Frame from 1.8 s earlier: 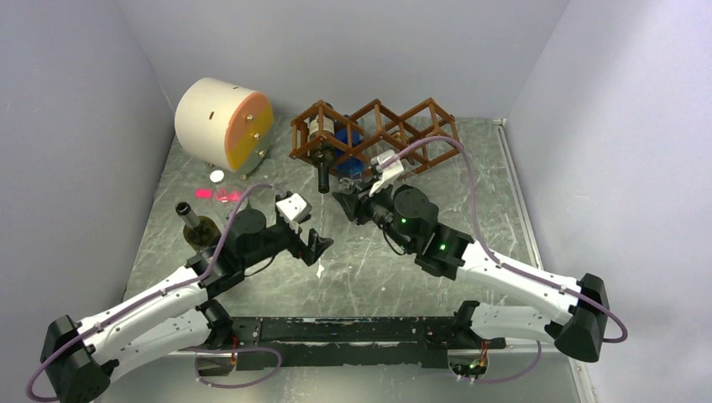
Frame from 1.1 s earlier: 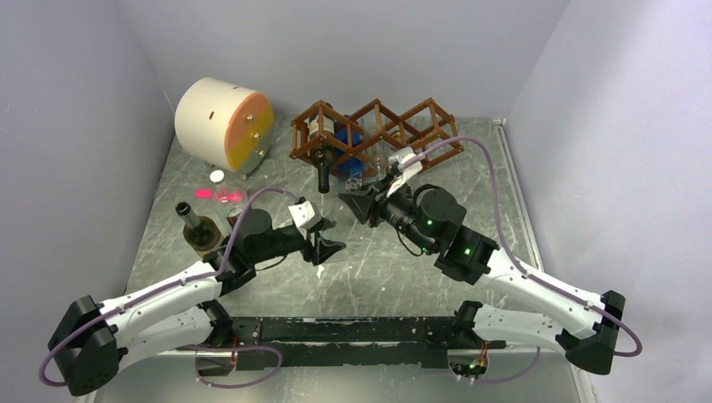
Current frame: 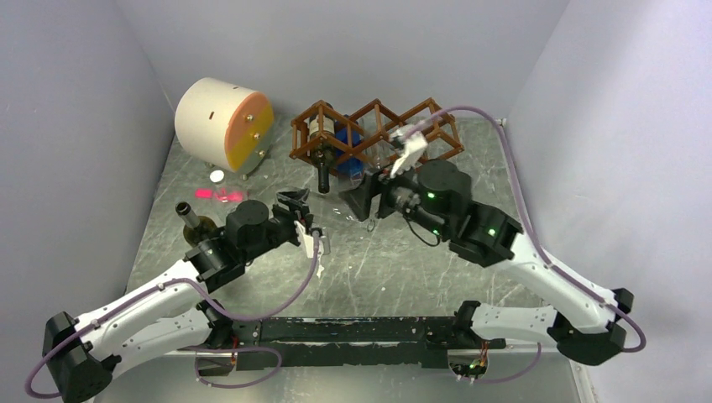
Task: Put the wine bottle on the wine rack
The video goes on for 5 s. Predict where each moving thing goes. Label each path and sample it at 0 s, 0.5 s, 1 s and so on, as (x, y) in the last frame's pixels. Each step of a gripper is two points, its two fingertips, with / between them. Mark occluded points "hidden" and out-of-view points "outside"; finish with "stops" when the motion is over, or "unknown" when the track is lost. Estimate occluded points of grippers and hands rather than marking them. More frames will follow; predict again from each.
tall clear glass bottle: (322, 210) (311, 218) (310, 218) (312, 216) (341, 192) (377, 179) (419, 181) (435, 183) (439, 178) (435, 169) (432, 159)
robot's left gripper: (309, 191)/(313, 212) (305, 199)/(307, 218) (304, 201)/(306, 219) (303, 199)/(306, 218) (303, 192)/(311, 221) (288, 157)/(317, 186) (293, 152)/(325, 176) (292, 155)/(323, 182) (289, 158)/(320, 184) stops
robot's right gripper: (341, 191)/(365, 180) (325, 226)/(347, 212) (318, 237)/(335, 225) (319, 234)/(334, 223) (343, 213)/(361, 204) (375, 196)/(396, 190) (412, 204)/(435, 204) (424, 206)/(446, 208) (429, 194)/(449, 197) (424, 182)/(443, 186) (421, 173)/(439, 175)

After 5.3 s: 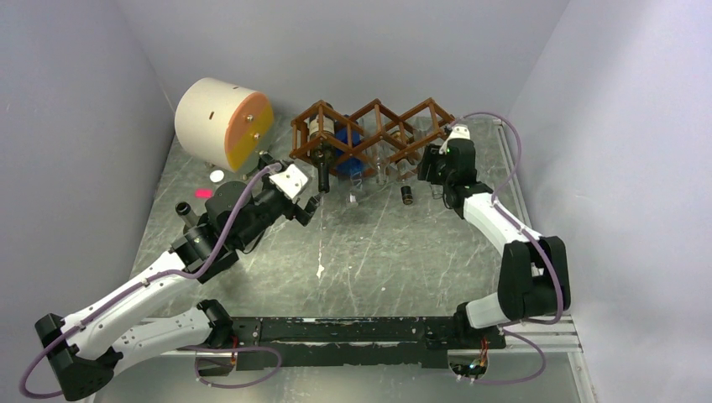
robot's left gripper: (294, 162)/(323, 190) (295, 163)/(324, 191) (295, 163)/(324, 191) (296, 163)/(324, 191) (296, 163)/(324, 191) (297, 163)/(325, 192) (297, 163)/(325, 192) (290, 156)/(321, 182) (218, 136)/(258, 138) (172, 188)/(209, 171) (178, 208)/(192, 199)
robot's right gripper: (421, 166)/(438, 168) (421, 157)/(438, 158) (421, 155)/(439, 155) (420, 152)/(446, 152) (430, 148)/(456, 153) (431, 181)/(445, 184) (429, 176)/(441, 178) (429, 165)/(450, 170) (423, 157)/(443, 160) (416, 156)/(435, 157) (414, 155)/(433, 157)

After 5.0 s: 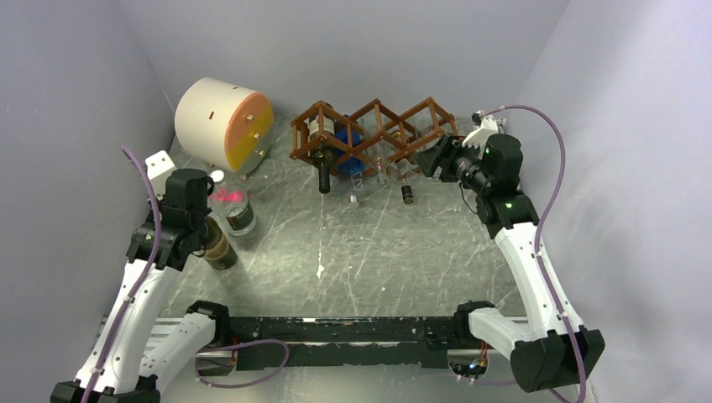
dark green wine bottle: (209, 239) (237, 232) (269, 221) (287, 223) (287, 223) (287, 223) (287, 223) (290, 231) (302, 234) (305, 227) (309, 222)
robot's left gripper: (179, 207)/(189, 202) (214, 197)/(224, 195) (259, 180)/(268, 182) (289, 182)/(303, 190) (281, 164)/(304, 176) (221, 143)/(249, 148) (214, 147)/(242, 148) (225, 147)/(255, 148) (265, 160)/(295, 164) (280, 199)/(302, 222) (298, 211)/(316, 234)
robot's right gripper: (414, 155)/(433, 157) (413, 153)/(431, 155) (401, 160)/(421, 158) (369, 175)/(391, 168) (340, 195)/(360, 180) (289, 211)/(308, 193) (269, 200)/(278, 191) (288, 205)/(295, 198) (315, 217)/(322, 211) (322, 217)/(330, 212) (326, 207)/(334, 204)

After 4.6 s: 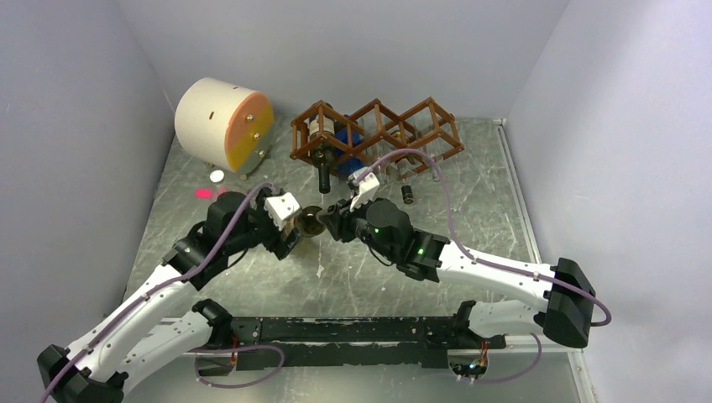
dark green wine bottle: (305, 225) (311, 221) (315, 222) (319, 224) (320, 220) (315, 206) (311, 191) (311, 173) (310, 157) stops
robot's left gripper: (284, 209)/(303, 235) (301, 211)/(318, 233) (311, 212)/(326, 235) (318, 208)/(331, 232) (321, 216)/(332, 240) (315, 206)/(324, 233) (312, 169)/(312, 196) (321, 146)/(317, 170) (325, 140)/(318, 160) stops
robot's right gripper: (323, 214)/(331, 210) (331, 203)/(339, 200) (345, 198)/(353, 197) (349, 197)/(356, 196) (344, 205)/(351, 203) (344, 199)/(361, 191) (353, 194)/(371, 181) (347, 211)/(366, 197) (341, 209)/(359, 194) (339, 208)/(354, 194) (343, 202)/(350, 196)

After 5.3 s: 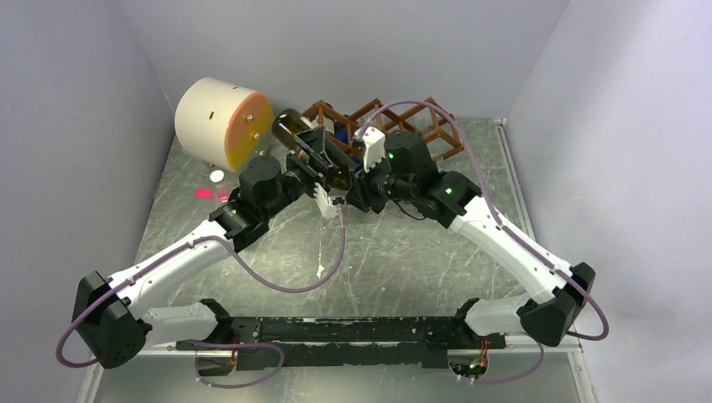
dark green wine bottle: (315, 151) (356, 128) (400, 112) (403, 116) (405, 121) stops
robot's left gripper: (325, 128)/(321, 153) (316, 120)/(321, 147) (289, 120)/(324, 141) (295, 158)/(327, 173) (290, 162)/(321, 177) (290, 162)/(321, 177) (269, 149)/(305, 161) (203, 125)/(244, 134) (194, 124)/(236, 133) (194, 121)/(235, 132) (209, 123)/(250, 135)
robot's right gripper: (347, 198)/(355, 191) (371, 178)/(381, 174) (399, 156)/(410, 155) (411, 149)/(421, 150) (406, 160)/(415, 161) (400, 154)/(419, 155) (397, 133)/(419, 134) (296, 165)/(318, 156) (221, 196)/(243, 178) (213, 190)/(225, 181) (226, 192)/(234, 184)

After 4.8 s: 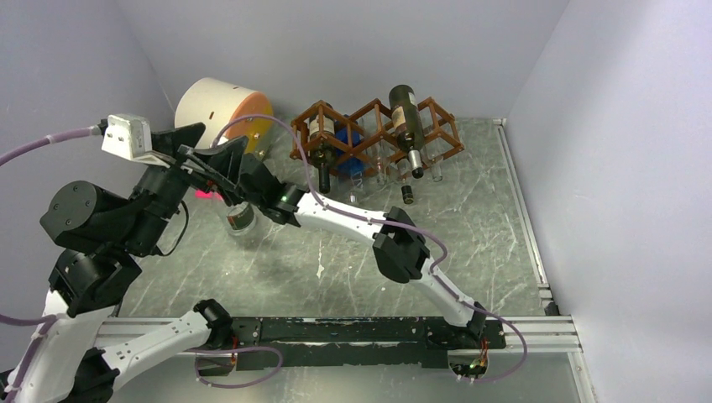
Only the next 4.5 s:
wide clear labelled bottle: (235, 208) (246, 215) (259, 223) (280, 229) (287, 239) (290, 244) stops
robot's left gripper: (206, 123)/(247, 134) (213, 123)/(253, 134) (239, 124)/(279, 132) (256, 142)/(295, 148) (259, 197)/(291, 196) (260, 228)/(289, 224) (264, 228)/(292, 224) stops
robot's right gripper: (218, 188)/(227, 180) (249, 206)/(257, 198) (273, 224)/(282, 217) (308, 252)/(316, 245) (328, 271)/(335, 264) (336, 280)/(343, 272) (339, 283)/(345, 275) (320, 273)/(328, 263) (315, 276)/(323, 265) (316, 274)/(323, 267)

